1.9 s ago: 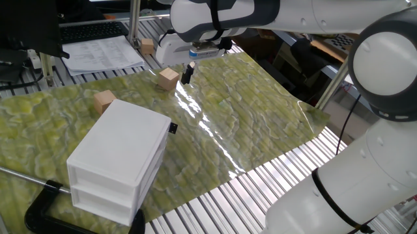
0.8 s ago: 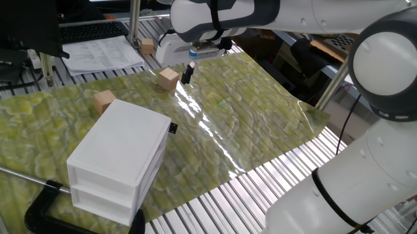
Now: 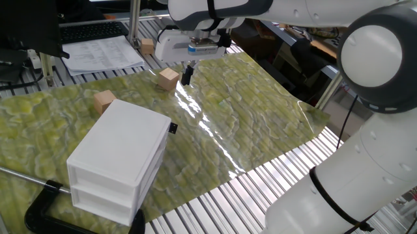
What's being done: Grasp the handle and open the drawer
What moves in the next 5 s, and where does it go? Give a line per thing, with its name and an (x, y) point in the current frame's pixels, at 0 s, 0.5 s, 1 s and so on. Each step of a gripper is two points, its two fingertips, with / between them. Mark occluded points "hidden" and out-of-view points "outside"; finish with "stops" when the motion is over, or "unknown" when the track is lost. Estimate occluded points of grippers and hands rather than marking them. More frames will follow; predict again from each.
gripper: (185, 84)/(185, 84) (186, 84)/(186, 84) (186, 85)/(186, 85) (185, 85)/(185, 85) (185, 86)/(185, 86) (185, 85)/(185, 85) (183, 84)/(183, 84) (182, 85)/(182, 85) (180, 86)/(180, 86) (176, 88)/(176, 88) (171, 89)/(171, 89)

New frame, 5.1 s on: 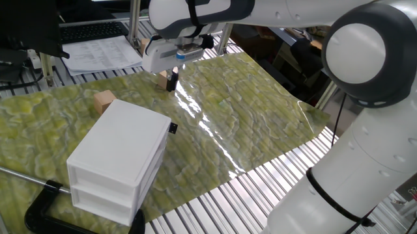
gripper: (170, 90)/(170, 90) (170, 91)/(170, 91) (170, 91)/(170, 91) (170, 91)/(170, 91) (169, 90)/(169, 90) (169, 90)/(169, 90) (169, 90)/(169, 90) (178, 88)/(158, 97) (167, 99)/(145, 109) (165, 95)/(144, 104) (166, 95)/(145, 104)

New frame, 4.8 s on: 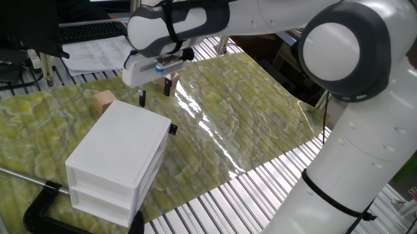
white plastic drawer with black handle: (124, 150) (124, 150) (124, 150) (124, 150) (124, 150) (124, 150) (124, 149) (125, 146) (128, 142) (130, 137) (133, 133)
gripper: (165, 96)/(144, 105) (166, 96)/(145, 105) (166, 97)/(145, 107) (166, 100)/(146, 109) (167, 102)/(147, 112) (168, 106)/(148, 116) (169, 105)/(148, 115) (170, 102)/(149, 112) (172, 99)/(152, 109) (174, 96)/(155, 106) (176, 90)/(158, 100)

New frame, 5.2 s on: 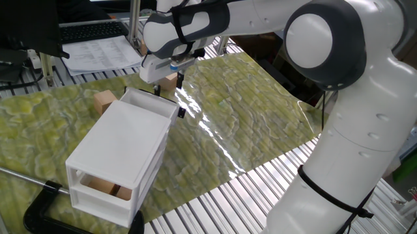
white plastic drawer with black handle: (134, 131) (134, 130) (134, 129) (135, 128) (136, 126) (137, 123) (140, 118) stops
gripper: (177, 89)/(159, 98) (178, 88)/(159, 98) (179, 89)/(159, 97) (179, 88)/(159, 97) (179, 85)/(159, 93) (180, 85)/(160, 93) (182, 77)/(163, 86) (183, 76)/(164, 84) (181, 74)/(161, 80) (186, 64)/(165, 69) (194, 56)/(172, 61)

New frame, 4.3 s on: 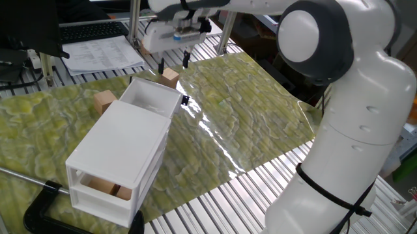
gripper: (184, 68)/(163, 73) (191, 58)/(169, 63) (195, 59)/(173, 64) (201, 68)/(178, 73) (201, 69)/(178, 74) (201, 69)/(178, 74) (201, 69)/(178, 74) (203, 85)/(202, 85) (211, 101)/(211, 101) (211, 103)/(211, 103) (204, 94)/(204, 94)

